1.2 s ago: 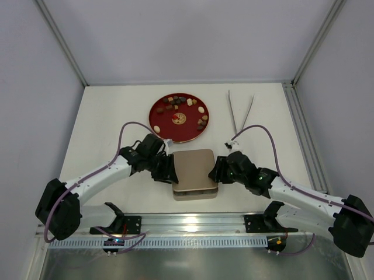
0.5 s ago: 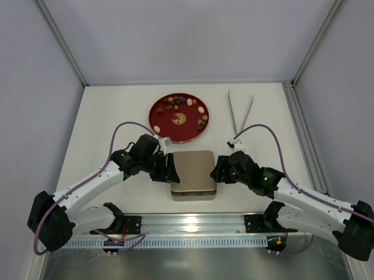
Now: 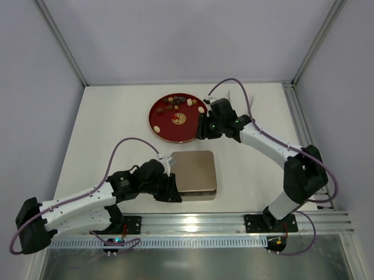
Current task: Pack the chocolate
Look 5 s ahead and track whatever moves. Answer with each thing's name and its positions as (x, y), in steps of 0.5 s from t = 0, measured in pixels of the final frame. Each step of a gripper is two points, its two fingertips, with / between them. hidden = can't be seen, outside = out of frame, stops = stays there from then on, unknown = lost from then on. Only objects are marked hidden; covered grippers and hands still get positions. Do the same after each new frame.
gold square tin lid: (193, 171) (193, 171) (193, 171) (193, 175) (192, 177) (190, 178) (191, 179) (191, 178) stops
robot's left gripper: (178, 199)/(182, 200) (190, 205)/(190, 205) (189, 204)/(190, 204) (188, 202)/(188, 202) (179, 197)/(180, 197) (168, 191)/(168, 191) (167, 185)/(167, 185) (168, 184)/(168, 184) (164, 176)/(165, 176) (164, 171)/(169, 170) (164, 179)/(171, 178)
robot's right gripper: (196, 137)/(204, 136) (193, 146)/(198, 144) (192, 150)/(198, 148) (192, 154)/(197, 152) (197, 154)/(202, 153) (206, 164)/(211, 163) (210, 172)/(216, 171) (213, 173)/(219, 171) (211, 171)/(218, 169) (209, 170)/(216, 169) (208, 170)/(215, 168)

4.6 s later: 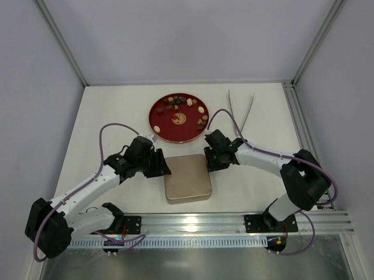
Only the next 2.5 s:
robot's left gripper: (163, 174)/(170, 172) (165, 179)/(170, 177) (168, 177)/(172, 176) (168, 177)/(175, 175) (162, 159)/(174, 158) (145, 148)/(159, 146)
robot's right gripper: (209, 170)/(216, 169) (208, 170)/(215, 168) (212, 170)/(219, 168) (214, 164)/(222, 163) (217, 151)/(232, 151) (230, 135)/(251, 135)

